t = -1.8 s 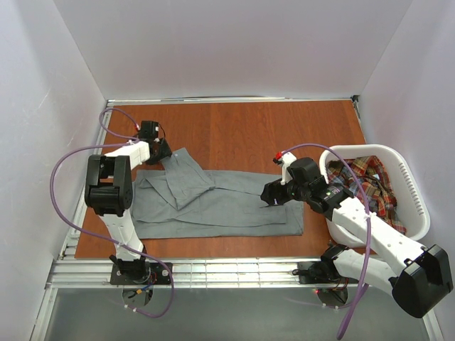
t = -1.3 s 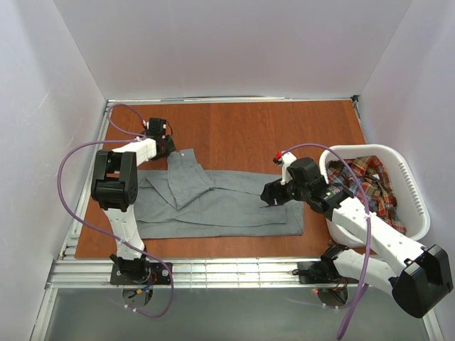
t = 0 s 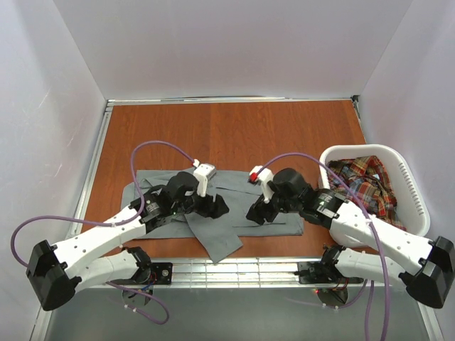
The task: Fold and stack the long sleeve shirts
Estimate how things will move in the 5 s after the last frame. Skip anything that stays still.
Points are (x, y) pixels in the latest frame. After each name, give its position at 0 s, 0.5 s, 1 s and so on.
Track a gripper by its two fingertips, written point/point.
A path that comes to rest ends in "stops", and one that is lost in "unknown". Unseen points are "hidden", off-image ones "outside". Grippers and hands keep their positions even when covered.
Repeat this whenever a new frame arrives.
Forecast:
robot's left gripper: (208, 200)/(227, 205) (139, 185)/(158, 172) (136, 188)/(154, 174) (135, 188)/(153, 174) (136, 187)/(154, 174) (138, 189)/(156, 176) (144, 189)/(162, 177) (150, 185)/(168, 175) (141, 192)/(160, 182) (139, 196)/(158, 185) (139, 195)/(158, 185)
robot's right gripper: (246, 216)/(258, 200) (220, 259)/(226, 239) (205, 258)/(212, 240) (209, 256)/(210, 253) (212, 253)/(212, 253) (230, 260)/(230, 260) (222, 268)/(222, 268) (202, 280)/(202, 280) (209, 237)/(209, 237) (247, 196)/(247, 196) (253, 192)/(253, 191)

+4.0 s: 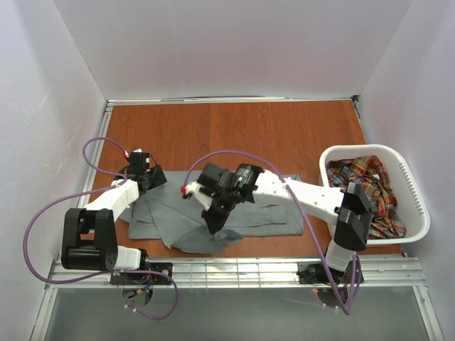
gray long sleeve shirt: (211, 207) (212, 206) (213, 205) (213, 204) (213, 203) (212, 196) (206, 188) (199, 183) (200, 181) (204, 175) (213, 169)
robot's left gripper: (141, 193)/(160, 182) (139, 196)/(158, 185) (139, 195)/(158, 185) (138, 179)/(157, 167) (154, 203)/(170, 188) (154, 189)/(169, 175) (164, 141)/(180, 132) (165, 140)/(185, 132) (166, 159)/(183, 152) (181, 150)/(198, 145) (187, 144)/(207, 139)
robot's right gripper: (211, 233)/(211, 233) (249, 195)/(249, 195) (253, 191)/(254, 191) (258, 175)/(272, 172) (253, 192)/(264, 190) (260, 200)/(272, 197) (223, 236)/(233, 228) (219, 213)/(228, 204) (229, 213)/(232, 210) (226, 221)/(230, 218) (228, 216)/(237, 211)

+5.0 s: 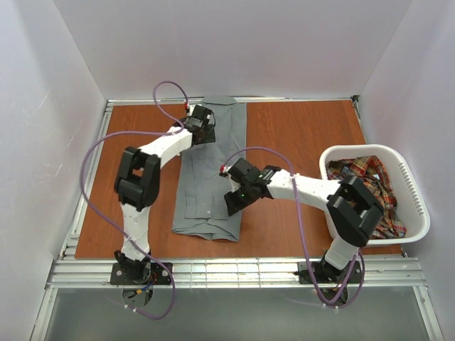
gray long sleeve shirt: (213, 169) (213, 169) (213, 169) (213, 169) (213, 169) (222, 168) (222, 168) (221, 168) (221, 168) (221, 162) (221, 155)
robot's left gripper: (184, 143)/(205, 139) (160, 186)/(182, 177) (168, 215)/(188, 203) (168, 217)/(187, 206) (169, 218)/(188, 206) (174, 221)/(192, 210) (185, 231)/(200, 222) (194, 232)/(204, 227) (200, 229)/(200, 229) (197, 235)/(197, 235) (198, 188)/(198, 188)
robot's right gripper: (229, 214)/(238, 209) (236, 209)/(243, 205) (254, 200)/(262, 196) (232, 205)/(238, 202) (228, 215)/(234, 212) (245, 210)/(255, 207) (252, 222)/(265, 223) (244, 223)/(253, 224) (251, 225)/(251, 225) (251, 235)/(251, 235) (247, 197)/(247, 197)

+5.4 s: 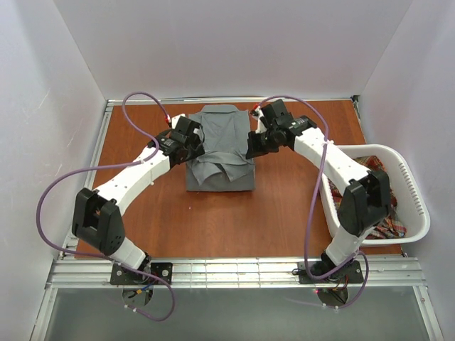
gray long sleeve shirt: (220, 149) (219, 147) (217, 145) (213, 143) stops
robot's left gripper: (194, 154)/(194, 154) (195, 146)/(195, 146) (194, 149)/(194, 149) (188, 146)/(188, 146) (180, 138)/(188, 133) (166, 118)/(184, 102) (168, 171)/(187, 158) (175, 173)/(192, 162) (187, 152)/(200, 144) (195, 130)/(209, 122) (174, 143)/(188, 133)
robot's right gripper: (246, 157)/(246, 157) (246, 147)/(246, 147) (244, 145)/(244, 145) (240, 139)/(240, 139) (238, 132)/(245, 131) (238, 144)/(249, 138) (215, 154)/(221, 149) (226, 132)/(234, 127) (236, 149)/(245, 143) (238, 159)/(246, 154) (224, 173)/(230, 170)

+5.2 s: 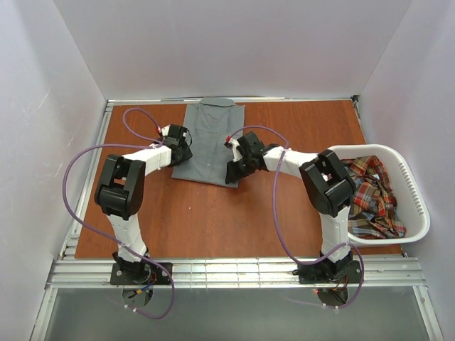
gray long sleeve shirt: (211, 143) (199, 172) (196, 178) (196, 177) (197, 176) (198, 175) (200, 175) (200, 174) stops
robot's left gripper: (177, 164)/(185, 159) (173, 209)/(184, 200) (163, 193)/(177, 182) (164, 188)/(173, 181) (167, 188)/(174, 182) (171, 185)/(171, 185) (167, 186)/(169, 185) (169, 170)/(173, 167) (171, 166)/(178, 158) (177, 173)/(180, 169) (177, 170)/(186, 159)
robot's right gripper: (227, 182)/(229, 181) (245, 207)/(249, 205) (231, 180)/(239, 175) (197, 144)/(203, 139) (200, 156)/(204, 154) (203, 154)/(206, 153) (209, 153)/(212, 152) (213, 145)/(222, 141) (208, 160)/(216, 158) (216, 171)/(222, 171) (210, 180)/(215, 178)

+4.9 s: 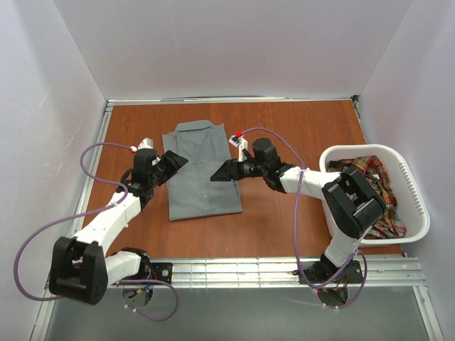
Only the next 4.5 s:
gray long sleeve shirt: (201, 171) (201, 171) (201, 170) (200, 169) (200, 168) (200, 167) (202, 167) (205, 168) (218, 183) (218, 183)
robot's left gripper: (177, 170)/(186, 159) (188, 210)/(193, 205) (182, 207)/(189, 199) (180, 212)/(185, 207) (170, 189)/(179, 181) (169, 173)/(176, 167) (162, 169)/(179, 156) (184, 201)/(194, 194) (231, 202)/(247, 193) (178, 175)/(192, 167)
robot's right gripper: (210, 180)/(215, 178) (205, 219)/(210, 218) (222, 212)/(227, 212) (224, 207)/(229, 207) (222, 181)/(228, 180) (213, 161)/(219, 162) (234, 163)/(242, 162) (237, 214)/(243, 212) (262, 199)/(269, 200) (258, 196)/(263, 196)

